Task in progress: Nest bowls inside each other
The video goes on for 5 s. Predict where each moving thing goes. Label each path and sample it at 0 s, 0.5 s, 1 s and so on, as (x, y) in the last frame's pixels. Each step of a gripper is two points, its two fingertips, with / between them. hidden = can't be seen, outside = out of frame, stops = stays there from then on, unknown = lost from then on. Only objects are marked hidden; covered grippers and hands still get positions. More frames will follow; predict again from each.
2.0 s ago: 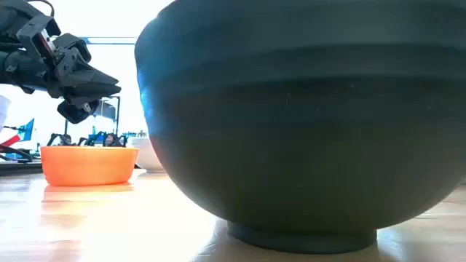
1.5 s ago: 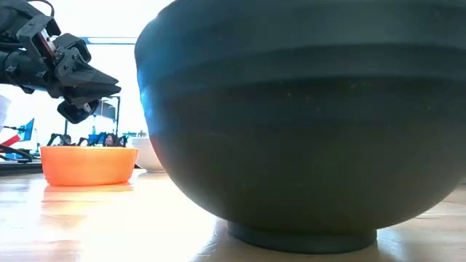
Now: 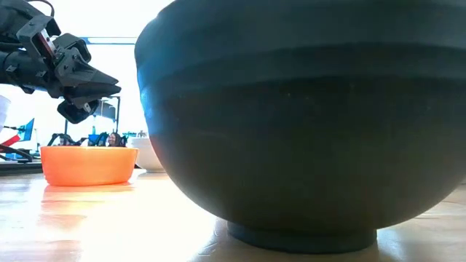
robot's left gripper: (117, 97)/(115, 93) (117, 97)/(115, 93) (123, 83)/(122, 79) outside outside outside (154, 16)/(155, 14) (138, 18)/(138, 14) (140, 26)/(141, 22) stops
robot's right gripper: (352, 77)/(352, 77) (355, 49)/(355, 49) (363, 34)/(363, 34) outside outside (307, 50)/(307, 50) (365, 98)/(365, 98) (368, 88)/(368, 89) (411, 121)/(413, 125) (408, 147)/(407, 148) (390, 135)/(390, 135)

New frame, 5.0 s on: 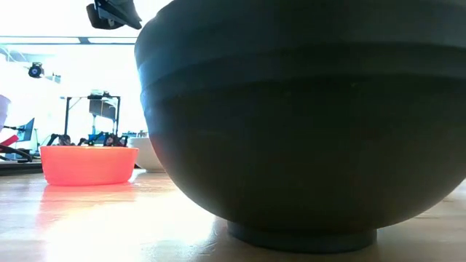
robot's left gripper: (140, 26)/(140, 21) (142, 30)/(142, 26) (136, 34)/(135, 30) (109, 51)/(108, 48) (105, 48)/(104, 45) (105, 51)/(104, 48) (105, 52)/(104, 49) (110, 55)/(109, 51) (111, 60)/(111, 57) (110, 55)/(109, 51) (109, 54)/(109, 51)
robot's right gripper: (390, 135)/(390, 135) (287, 65)/(287, 65) (267, 92)/(267, 92) (270, 116)/(270, 116) (269, 130)/(269, 130) (269, 132)/(270, 133) (257, 118)/(261, 122) (247, 109)/(248, 110) (248, 116)/(248, 116) (231, 112)/(231, 112) (219, 112)/(219, 112)

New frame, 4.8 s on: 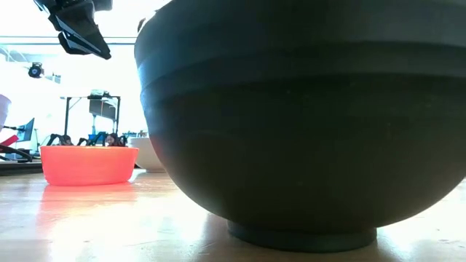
robot's left gripper: (109, 54)/(109, 51) (110, 55)/(109, 51) (110, 55)/(109, 51) (110, 55)/(109, 51) (110, 55)/(109, 51) (112, 56)/(111, 53) (139, 60)/(138, 59) (145, 59)/(143, 57) (147, 52)/(147, 49) (144, 55)/(144, 51) (143, 58)/(144, 54)
robot's right gripper: (227, 119)/(227, 119) (215, 112)/(215, 112) (222, 117)/(222, 117) (211, 114)/(211, 114) (218, 122)/(218, 122) (219, 72)/(219, 72) (274, 42)/(274, 42) (348, 45)/(348, 45) (432, 57)/(426, 67) outside outside

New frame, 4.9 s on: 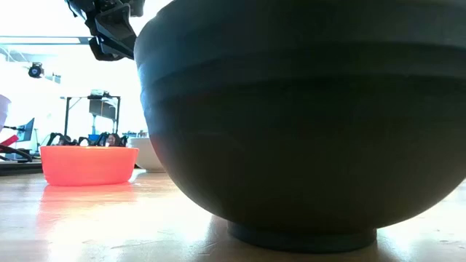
robot's left gripper: (143, 58)/(144, 54) (143, 58)/(143, 54) (143, 58)/(143, 54) (139, 53)/(138, 49) (125, 43)/(123, 38) (119, 45)/(117, 40) (120, 46)/(118, 42) (120, 48)/(118, 43) (122, 48)/(120, 44) (121, 48)/(120, 44) (99, 62)/(97, 58)
robot's right gripper: outside outside (454, 83)/(454, 83) (296, 47)/(297, 47) (263, 86)/(263, 86) (261, 115)/(261, 115) (262, 119)/(262, 119) (260, 108)/(263, 113) (247, 101)/(247, 101) (247, 107)/(247, 107) (262, 58)/(262, 58)

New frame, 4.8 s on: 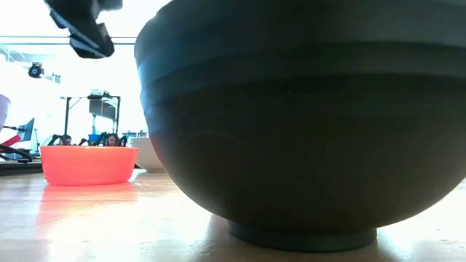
robot's left gripper: (105, 54)/(102, 50) (123, 76)/(122, 74) (160, 108)/(160, 108) (177, 127)/(179, 126) (175, 133)/(178, 132) (166, 154)/(169, 154) (168, 110)/(168, 110) (178, 37)/(178, 37) (228, 6)/(228, 6) (235, 32)/(235, 32) (227, 68)/(227, 68)
robot's right gripper: (250, 79)/(250, 79) (301, 69)/(301, 69) (317, 62)/(317, 62) (319, 54)/(319, 54) (319, 54)/(319, 54) (315, 49)/(315, 49) (313, 49)/(313, 49) (313, 52)/(313, 52) (328, 56)/(328, 56) (361, 28)/(361, 28) (375, 58)/(375, 58)

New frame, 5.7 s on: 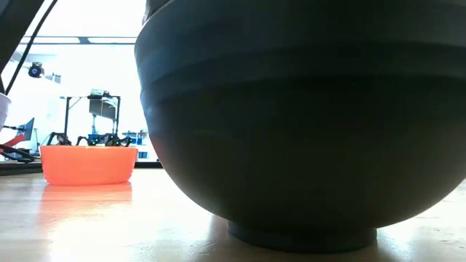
robot's left gripper: (220, 92)/(220, 92) (231, 82)/(215, 81) (234, 41)/(219, 40) (227, 69)/(224, 69) (223, 54)/(221, 54) (221, 70)/(220, 70) (198, 49)/(198, 49) outside outside outside outside
robot's right gripper: (369, 53)/(369, 53) (369, 52)/(369, 52) (365, 50)/(365, 50) (363, 52)/(363, 52) (363, 52)/(363, 52) (363, 53)/(363, 53) (360, 48)/(360, 48) (321, 11)/(321, 11) (280, 32)/(280, 32) (286, 88)/(286, 88) (297, 101)/(292, 101)

